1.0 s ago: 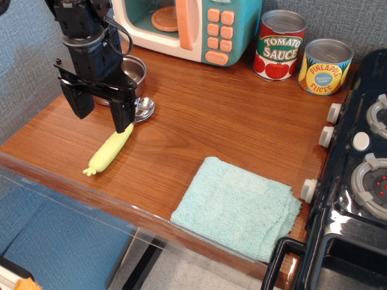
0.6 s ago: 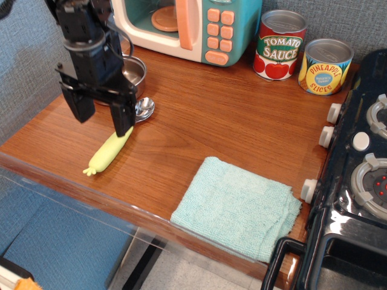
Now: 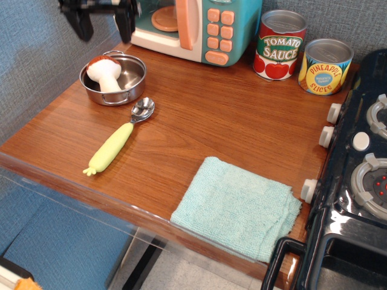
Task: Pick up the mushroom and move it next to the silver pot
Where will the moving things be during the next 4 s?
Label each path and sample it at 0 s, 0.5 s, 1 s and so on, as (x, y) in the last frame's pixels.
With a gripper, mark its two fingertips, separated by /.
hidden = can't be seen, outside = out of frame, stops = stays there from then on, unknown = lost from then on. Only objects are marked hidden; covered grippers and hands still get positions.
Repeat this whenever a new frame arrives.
toy mushroom with brown cap: (105, 74) (105, 74) (106, 76) (107, 77) (119, 68) (145, 23) (221, 72) (226, 95) (218, 117)
black robot gripper: (86, 40)/(126, 42) (84, 45)/(122, 47) (84, 76)/(120, 77) (88, 83)/(115, 82) (100, 66)/(118, 68) (123, 23)/(141, 23) (198, 70)/(215, 73) (203, 84)/(230, 90) (197, 76)/(241, 83)

